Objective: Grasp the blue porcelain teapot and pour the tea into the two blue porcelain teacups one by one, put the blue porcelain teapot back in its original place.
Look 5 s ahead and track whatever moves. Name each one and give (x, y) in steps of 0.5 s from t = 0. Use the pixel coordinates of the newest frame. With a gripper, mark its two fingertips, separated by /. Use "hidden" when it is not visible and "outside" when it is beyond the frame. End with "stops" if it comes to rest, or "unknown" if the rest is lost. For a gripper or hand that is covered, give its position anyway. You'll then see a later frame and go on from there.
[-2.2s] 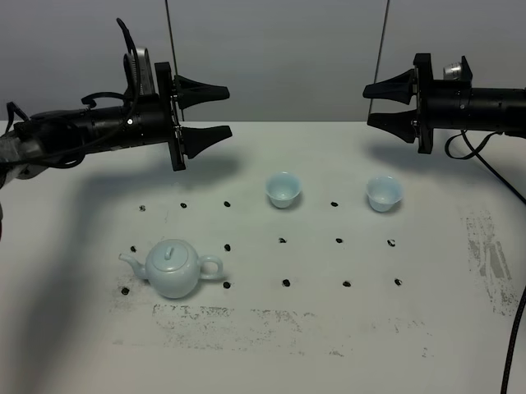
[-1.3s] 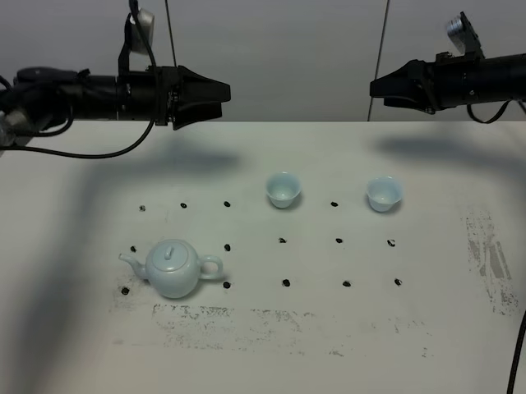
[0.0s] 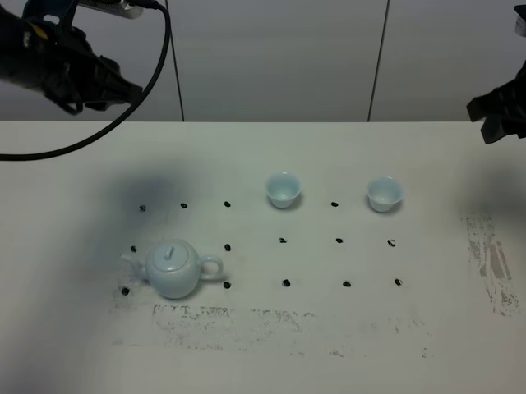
left gripper: (141, 93)/(118, 85) (130, 100)/(113, 84) (124, 99)/(115, 82) (122, 104)/(119, 85) (122, 105)/(119, 86) (122, 107)/(119, 88) (131, 135)/(127, 110) (164, 177)/(163, 147) (246, 238)/(250, 207) (270, 270)/(270, 239) (267, 300)/(267, 269)

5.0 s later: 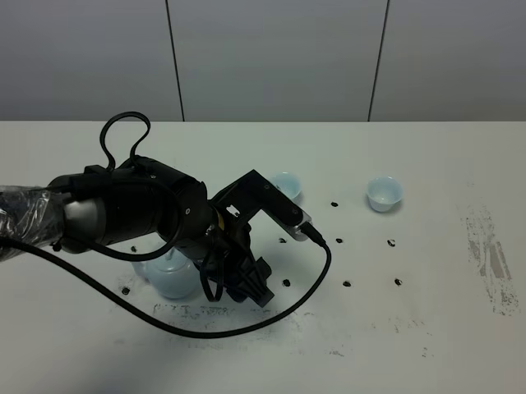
pale blue porcelain teapot: (173, 268) (174, 276) (173, 280) (173, 281) (173, 283) (173, 281) hidden (174, 284) stops
left gripper: (267, 302)/(267, 272) (254, 333)/(256, 303) (238, 357)/(244, 327) (226, 361)/(239, 327) (277, 365)/(276, 330) (270, 368)/(263, 336) (225, 371)/(220, 337) (206, 377)/(203, 343) (165, 335)/(158, 306) (174, 323)/(167, 300) (178, 319)/(169, 303)

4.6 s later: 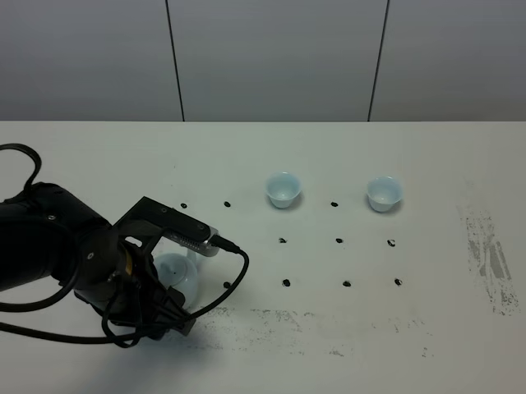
pale blue porcelain teapot: (172, 282) (172, 282) (172, 282) (172, 282) (171, 280) (172, 275) (179, 255) (187, 236) (206, 208) (243, 169) (279, 129)
left gripper: (178, 321)/(170, 301) (178, 319)/(168, 304) (178, 317)/(167, 305) (178, 317)/(167, 305) (173, 314)/(164, 304) (168, 307)/(161, 299) (173, 288)/(165, 279) (177, 268)/(169, 259) (192, 238)/(185, 229) (224, 193)/(219, 184) (256, 149)/(252, 139)

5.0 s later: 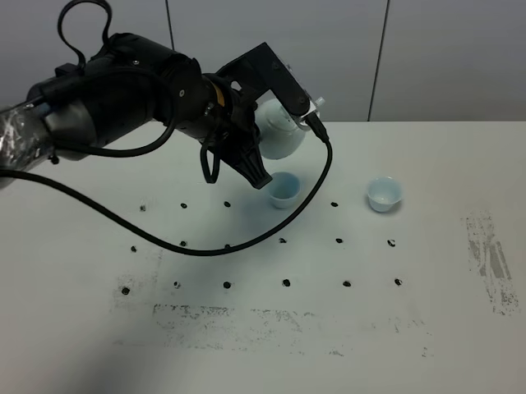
pale blue porcelain teapot: (279, 129) (293, 127) (318, 128) (327, 126) (333, 131) (339, 136) (346, 141) (347, 150) (348, 150) (343, 147) (341, 145)
left gripper: (256, 149)/(252, 139) (266, 139)/(264, 130) (291, 136)/(290, 128) (300, 133)/(300, 126) (306, 134)/(307, 127) (313, 135)/(314, 128) (319, 136)/(322, 129) (321, 142)/(324, 134) (323, 139)/(327, 132) (320, 135)/(324, 127) (318, 132)/(323, 125)

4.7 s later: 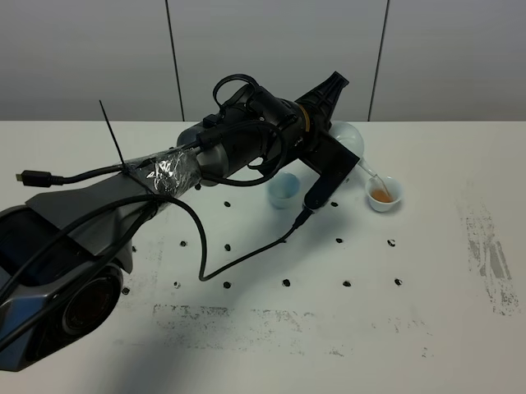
pale blue porcelain teapot: (341, 145) (341, 144) (342, 143) (341, 145) (341, 150) (351, 147) (351, 167) (347, 206) (356, 225) (338, 209) (297, 170)
left gripper: (318, 133)/(322, 126) (319, 132)/(323, 124) (320, 131)/(324, 123) (319, 133)/(323, 126) (317, 140)/(321, 133) (324, 144)/(325, 136) (324, 174)/(323, 165) (323, 222)/(319, 213) (336, 244)/(331, 235) (318, 229)/(313, 220) (276, 189)/(272, 180)

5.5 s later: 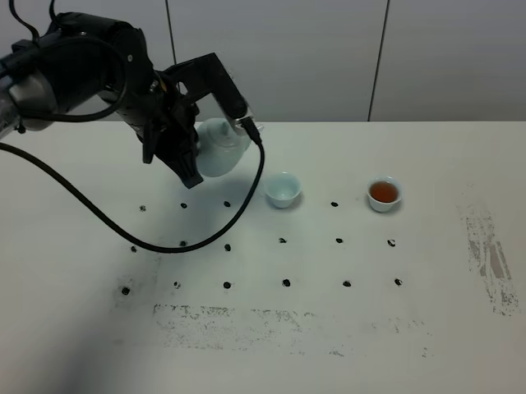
pale blue porcelain teapot: (221, 147) (214, 152) (231, 151) (234, 155) (237, 159) (234, 155) (234, 150) (234, 149) (235, 147) stops
left gripper: (196, 158)/(192, 149) (186, 153)/(184, 145) (203, 149)/(204, 140) (207, 149)/(209, 141) (210, 149)/(214, 142) (209, 144)/(212, 136) (210, 139)/(214, 131) (210, 137)/(214, 130) (210, 136)/(215, 128) stops

